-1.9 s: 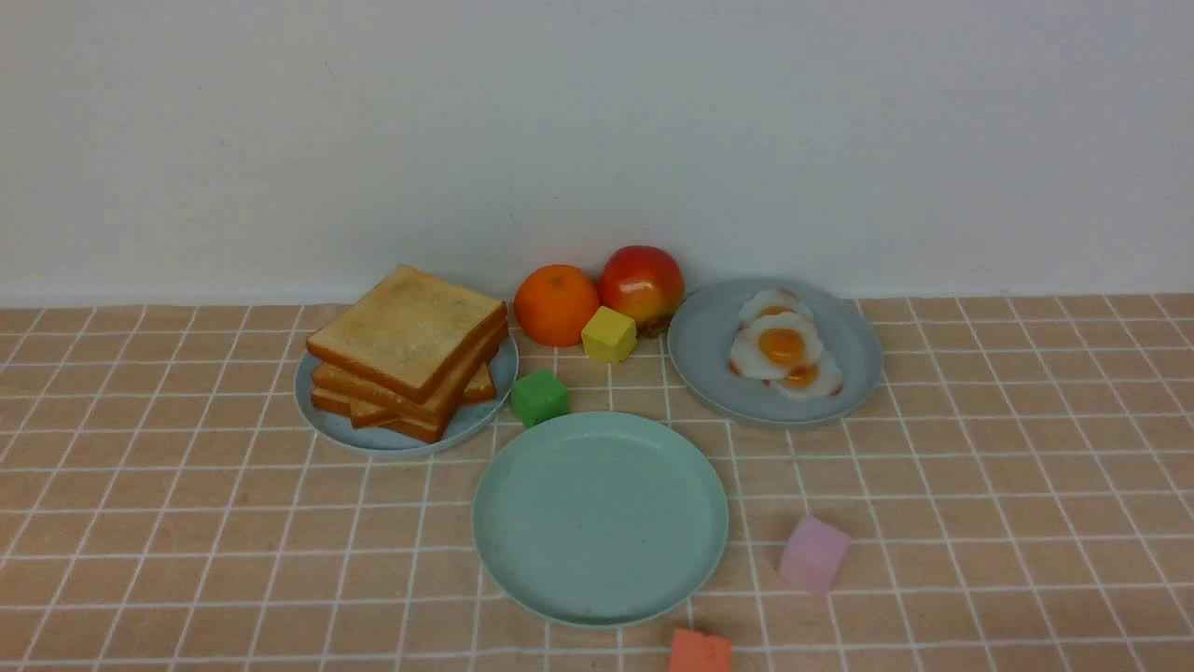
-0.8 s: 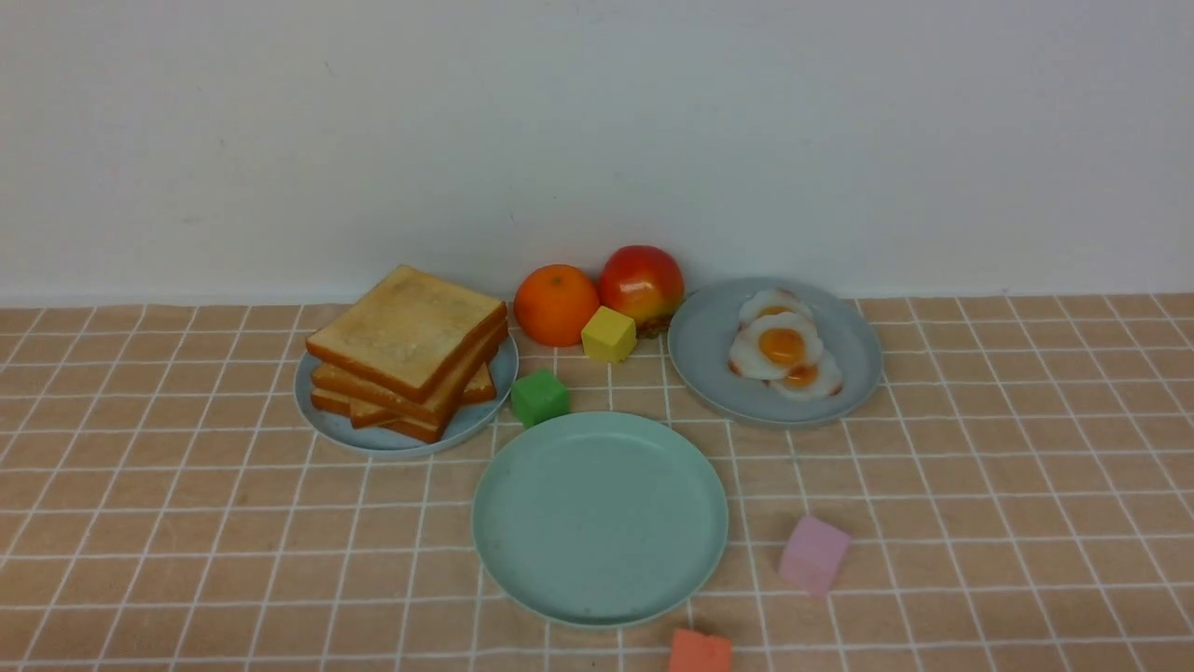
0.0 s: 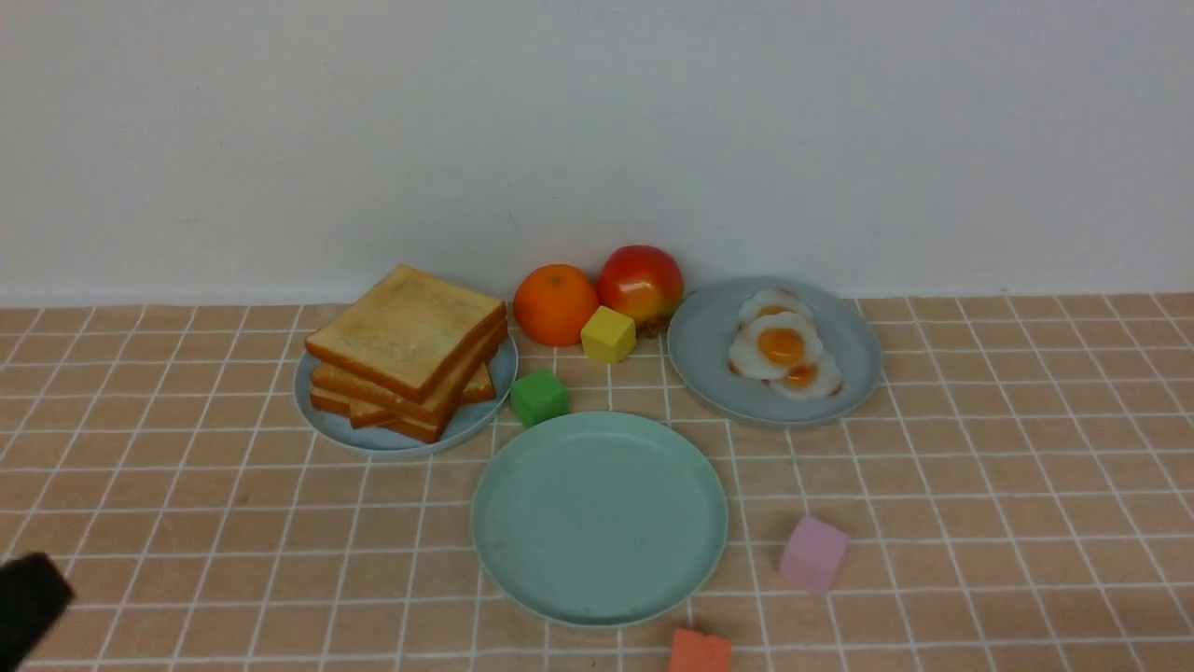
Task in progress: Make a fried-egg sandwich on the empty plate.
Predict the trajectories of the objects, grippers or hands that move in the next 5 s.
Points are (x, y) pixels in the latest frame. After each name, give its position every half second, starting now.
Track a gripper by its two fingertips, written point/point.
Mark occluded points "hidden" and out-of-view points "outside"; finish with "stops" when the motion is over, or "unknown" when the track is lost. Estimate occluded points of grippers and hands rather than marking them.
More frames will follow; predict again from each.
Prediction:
toast slice: (407, 332) (407, 332) (407, 332) (407, 332) (407, 332) (414, 325) (581, 438) (607, 507) (603, 520) stops
robot's left gripper: (19, 575)/(19, 575) (257, 643)/(257, 643) (405, 395)/(405, 395) (399, 347)/(424, 359) (408, 356)/(449, 381) (432, 362)/(436, 364) (589, 528)/(592, 532) (594, 561)/(597, 566) (580, 544)/(601, 586) (587, 420)/(616, 442) (411, 458)/(411, 458)
robot's right gripper: outside outside outside outside outside outside outside outside outside (1146, 474)/(1189, 473) (924, 367)/(957, 372)

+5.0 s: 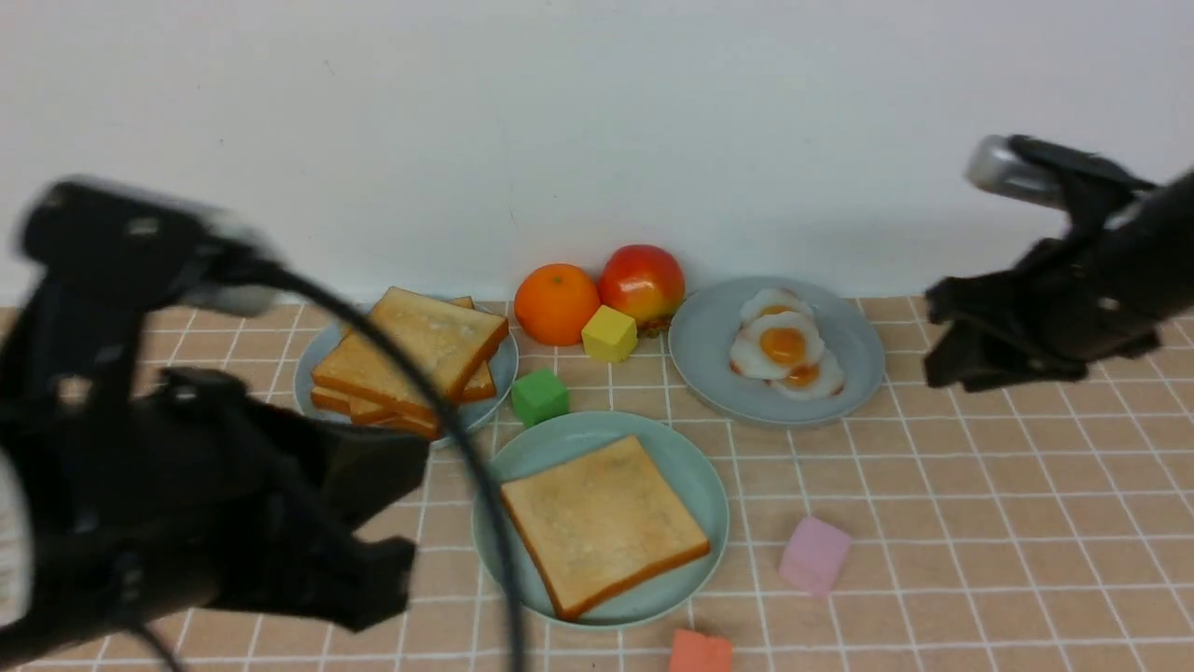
fried egg: (776, 345) (776, 345) (776, 345) (773, 346) (746, 360) (673, 426) (612, 479) (590, 507) (597, 517) stops
robot's left gripper: (411, 458)/(411, 458) (394, 383)/(394, 383) (394, 383)/(394, 383) (405, 390)/(405, 390) (405, 390)/(406, 390) (326, 442)/(329, 443) (293, 461)/(297, 463) (291, 460)/(298, 464) (410, 497)/(411, 498) (410, 352)/(410, 352) (431, 335)/(478, 362)
robot's right gripper: (924, 367)/(957, 372) (813, 321)/(851, 335) (785, 319)/(824, 335) (784, 318)/(814, 330) (791, 321)/(800, 325) (790, 262)/(797, 265) (618, 425)/(627, 427) (617, 461)/(646, 468) (820, 384)/(867, 379) (1109, 470)/(1110, 470) (1185, 476)/(1188, 476)

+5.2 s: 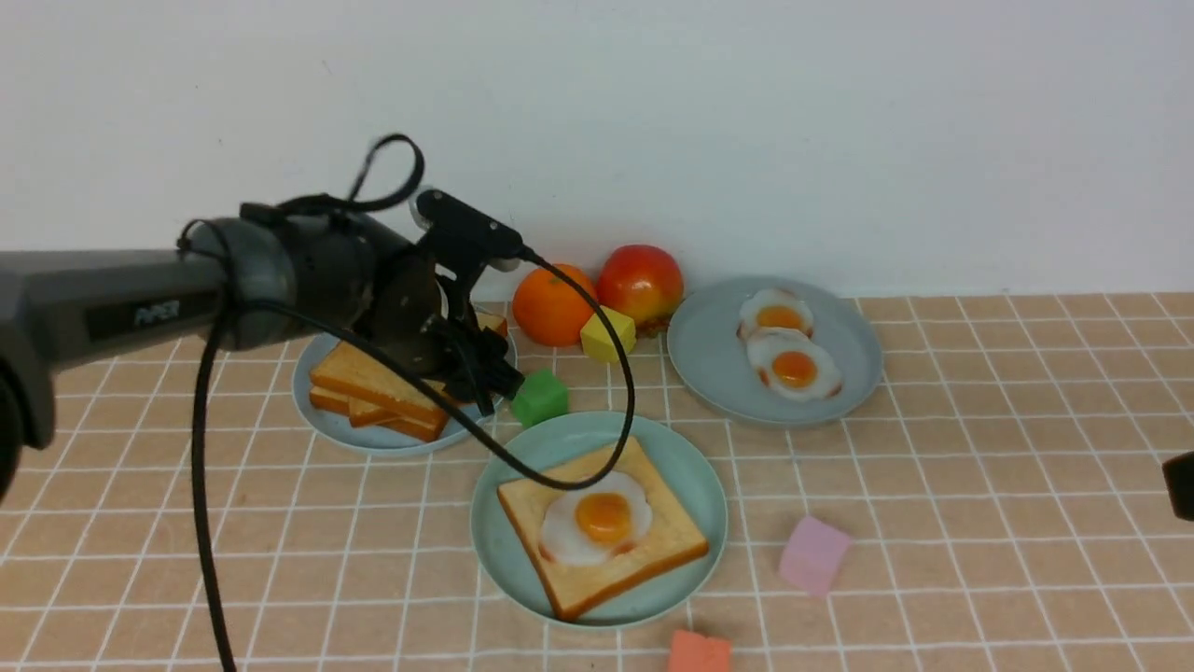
toast slice: (410, 351) (410, 351) (459, 343) (595, 504) (599, 513) stops
robot's left gripper: (435, 346)/(483, 375) (451, 361)/(465, 369) (516, 339)/(528, 349) (616, 526)/(623, 540) (631, 539)/(637, 554) (632, 540)/(638, 556) (623, 522)/(647, 576) (629, 449)/(663, 505) (519, 368)/(519, 368) (300, 657)/(300, 657) outside
robot's right gripper: (1179, 481)/(1182, 480) (1177, 485)/(1182, 484) outside outside outside outside outside outside outside outside outside

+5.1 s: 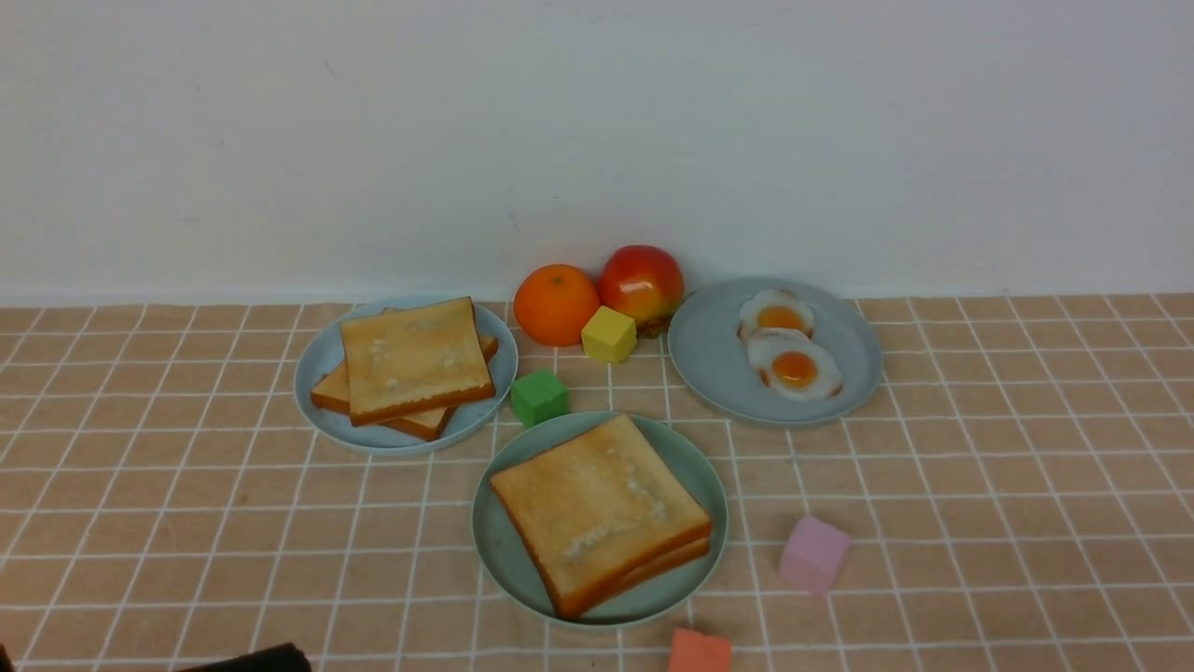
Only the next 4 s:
robot's left gripper: outside outside outside outside outside (132, 585)/(133, 585) outside outside outside

